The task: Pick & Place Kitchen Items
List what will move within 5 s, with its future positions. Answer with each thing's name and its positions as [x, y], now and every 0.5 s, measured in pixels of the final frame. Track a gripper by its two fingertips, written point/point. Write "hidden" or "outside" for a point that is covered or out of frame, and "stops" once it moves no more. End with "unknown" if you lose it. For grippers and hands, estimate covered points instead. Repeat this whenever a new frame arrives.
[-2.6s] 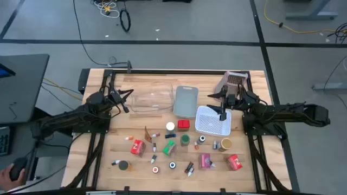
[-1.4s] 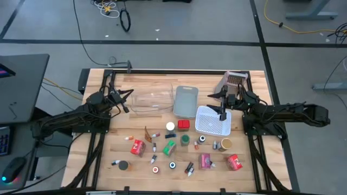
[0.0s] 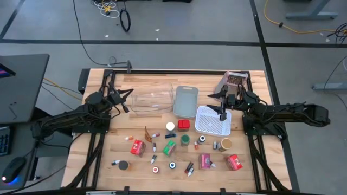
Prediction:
orange snack packet: [147, 135] [147, 135] [147, 135] [147, 135] [147, 135] [147, 135] [147, 135] [147, 135] [147, 135] [150, 131] [152, 128]
robot's left gripper: [133, 89]/[134, 89] [134, 89]/[134, 89] [133, 88]/[133, 88] [136, 95]/[136, 95] [135, 100]/[135, 105] [131, 97]/[131, 104] [138, 107]/[136, 113] [143, 116]/[140, 122] [148, 123]/[144, 128] [149, 127]/[146, 132] [148, 129]/[148, 130]
robot's right gripper: [207, 105]/[207, 96] [207, 105]/[207, 96] [207, 105]/[207, 96] [207, 105]/[207, 96] [207, 102]/[208, 93] [207, 101]/[208, 93] [207, 100]/[209, 91] [221, 87]/[222, 78] [190, 91]/[192, 83] stops

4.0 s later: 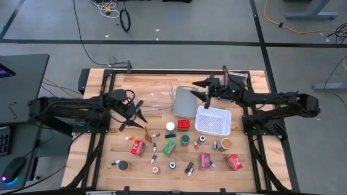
orange snack packet: [147, 135] [150, 131] [152, 128] [153, 122] [148, 107] [144, 95] [143, 94] [142, 92] stops
robot's left gripper: [148, 123]/[144, 128] [149, 127]/[146, 132] [148, 129]/[148, 130] [154, 117]/[154, 117] [144, 86]/[144, 86] [141, 87]/[141, 88] [140, 89]/[141, 90] [135, 83]/[138, 87] [133, 78]/[137, 82] [140, 83]/[142, 88] [139, 83]/[142, 88]
robot's right gripper: [190, 91]/[192, 83] [187, 91]/[189, 83] [187, 91]/[189, 83] [187, 91]/[189, 83] [187, 91]/[189, 83] [187, 90]/[189, 83] [187, 90]/[189, 83] [187, 92]/[189, 84] [186, 103]/[186, 93] [172, 123]/[170, 114] [168, 133]/[165, 124]

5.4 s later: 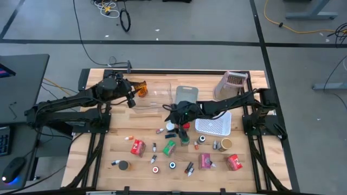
white-lidded spice jar: [170, 128] [170, 128] [171, 128] [169, 128] [158, 113] [160, 90] stops
robot's right gripper: [168, 133]/[165, 122] [169, 132]/[166, 122] [170, 131]/[168, 123] [168, 131]/[165, 123] [158, 114]/[156, 106] [160, 92]/[160, 85] [161, 90]/[163, 83] [162, 90]/[164, 82] [161, 87]/[162, 80] [165, 111]/[164, 102] [180, 139]/[177, 128]

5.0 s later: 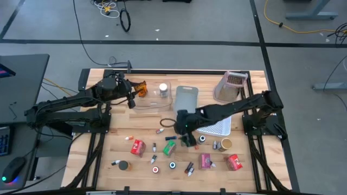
green-lidded spice jar: [185, 140] [185, 140] [184, 139] [172, 131] [160, 102] [166, 95] [166, 97] [166, 98] stops
dark blue tube: [171, 138] [171, 138] [171, 138] [167, 135] [166, 132] stops
robot's right gripper: [180, 139]/[177, 128] [184, 144]/[182, 133] [185, 142]/[182, 134] [173, 132]/[171, 124] [163, 105]/[162, 97] [167, 99]/[167, 91] [167, 102]/[167, 95] [166, 103]/[166, 95] [165, 102]/[165, 94] [166, 108]/[165, 99] [177, 121]/[177, 112]

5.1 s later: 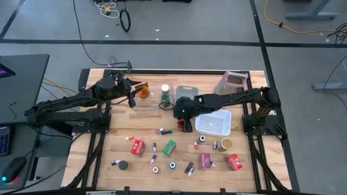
red-lidded spice container: [183, 126] [183, 126] [183, 126] [183, 126] [183, 126] [182, 125] [173, 121] [163, 111] [161, 105] [164, 103] [166, 102]
robot's right gripper: [178, 123]/[178, 114] [178, 129]/[179, 119] [183, 128]/[183, 118] [181, 129]/[182, 120] [182, 130]/[182, 120] [182, 130]/[182, 122] [172, 125]/[172, 116] [161, 113]/[159, 104] [164, 107]/[162, 99] [165, 105]/[164, 97] [168, 105]/[166, 97]

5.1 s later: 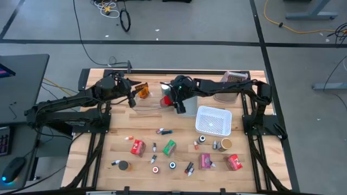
robot's left gripper: [141, 83]/[144, 88] [141, 83]/[144, 88] [142, 82]/[144, 88] [142, 82]/[144, 88] [141, 83]/[144, 88] [141, 83]/[144, 88] [143, 86]/[145, 92] [146, 99]/[146, 104] [147, 98]/[146, 103] [146, 99]/[146, 104] [148, 100]/[147, 105]
robot's right gripper: [169, 105]/[167, 97] [169, 104]/[168, 96] [168, 104]/[165, 95] [166, 106]/[164, 99] [166, 104]/[165, 96] [165, 104]/[163, 96] [165, 109]/[163, 99] [176, 123]/[174, 114] [187, 125]/[184, 116] [186, 116]/[186, 108] [188, 120]/[187, 111]

